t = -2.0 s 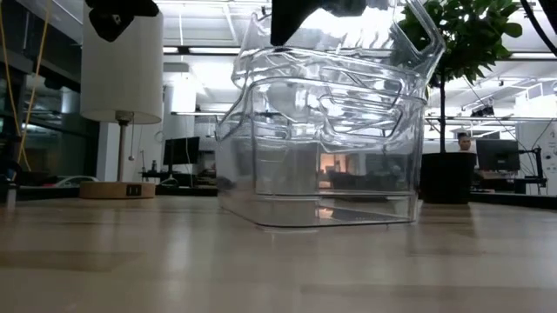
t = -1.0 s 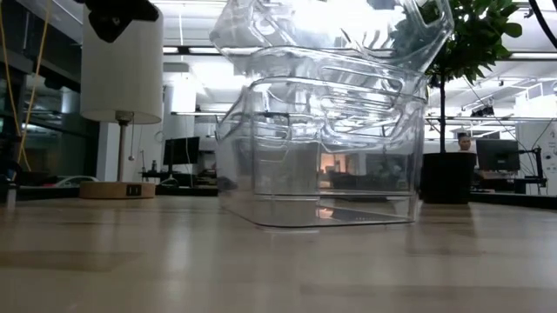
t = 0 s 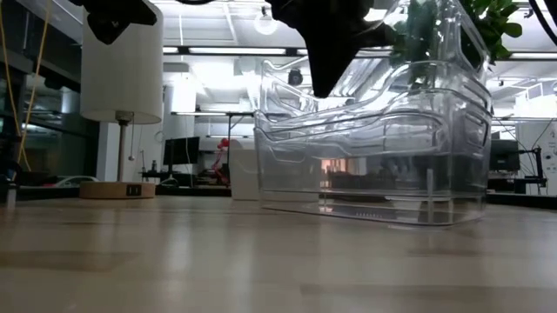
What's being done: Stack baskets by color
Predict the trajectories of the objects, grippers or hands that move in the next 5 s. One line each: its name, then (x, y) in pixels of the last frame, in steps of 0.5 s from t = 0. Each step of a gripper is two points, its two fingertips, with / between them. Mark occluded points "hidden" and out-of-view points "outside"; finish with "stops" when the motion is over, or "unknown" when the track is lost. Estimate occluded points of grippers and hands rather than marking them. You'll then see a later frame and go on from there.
clear plastic bin: (374, 84) (370, 105) (370, 105) (364, 106) (334, 109) (278, 106) (263, 107) stops
clear plastic bin: (373, 131) (370, 132) (370, 132) (364, 132) (333, 133) (276, 131) (262, 132) stops
clear plastic bin: (372, 159) (370, 159) (370, 159) (364, 159) (332, 159) (275, 156) (261, 156) stops
robot's right gripper: (323, 97)/(323, 97) (315, 90)/(330, 96) (395, 59)/(401, 59) (491, 112)/(496, 111) (430, 150)/(430, 150) (327, 138)/(327, 138) (353, 145)/(355, 143) (368, 177)/(371, 162) (371, 181)/(376, 168) (374, 182)/(375, 180) (365, 169)/(365, 169)

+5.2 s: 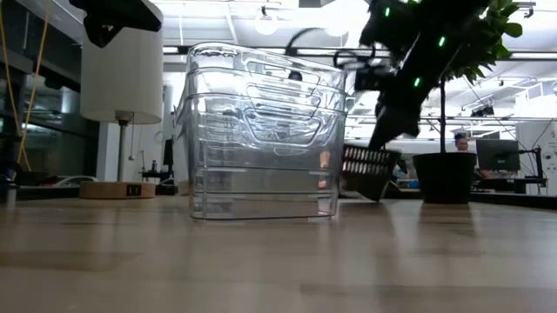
black plastic basket: (366, 172) (419, 96) hidden hidden hidden hidden hidden hidden hidden hidden hidden
robot's left gripper: (160, 28)/(160, 28) (160, 28)/(160, 28) (161, 24)/(161, 24) (161, 23)/(161, 23) (161, 23)/(161, 23) (167, 14)/(167, 14) stops
robot's right gripper: (367, 152)/(367, 152) (430, 50)/(430, 50) outside outside outside outside outside outside outside outside outside

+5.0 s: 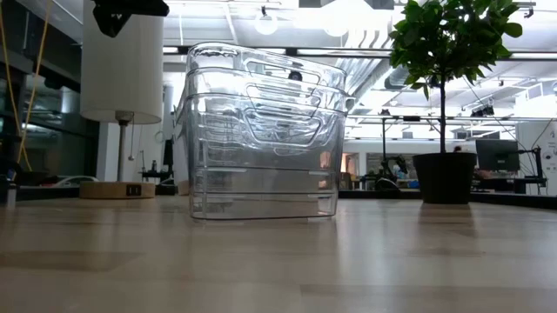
black plastic basket: hidden hidden hidden hidden hidden hidden hidden hidden (553, 140) (553, 151) (553, 151)
robot's left gripper: (168, 12)/(168, 12) (166, 11)/(166, 11) (165, 10)/(165, 10) (166, 10)/(166, 10) (166, 10)/(166, 10) (166, 9)/(166, 9) (170, 0)/(170, 0) stops
robot's right gripper: outside outside outside outside outside outside outside outside outside outside (505, 30)/(487, 41)

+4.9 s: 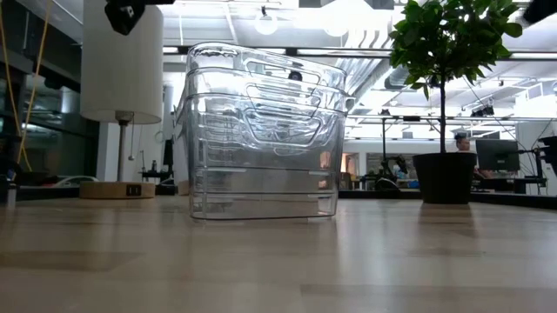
robot's left gripper: (175, 1)/(175, 1) outside outside (157, 42)/(157, 42) (143, 62)/(143, 62) (143, 61)/(143, 61) (142, 75)/(142, 75) (141, 77)/(141, 77) (141, 77)/(141, 77) (137, 48)/(137, 48) (137, 58)/(137, 58)
robot's right gripper: outside/(540, 14) outside/(385, 7) (376, 11)/(376, 12) (375, 16)/(375, 16) (377, 28)/(377, 28) (419, 34)/(419, 34) (444, 44)/(444, 44) (442, 69)/(442, 69) stops

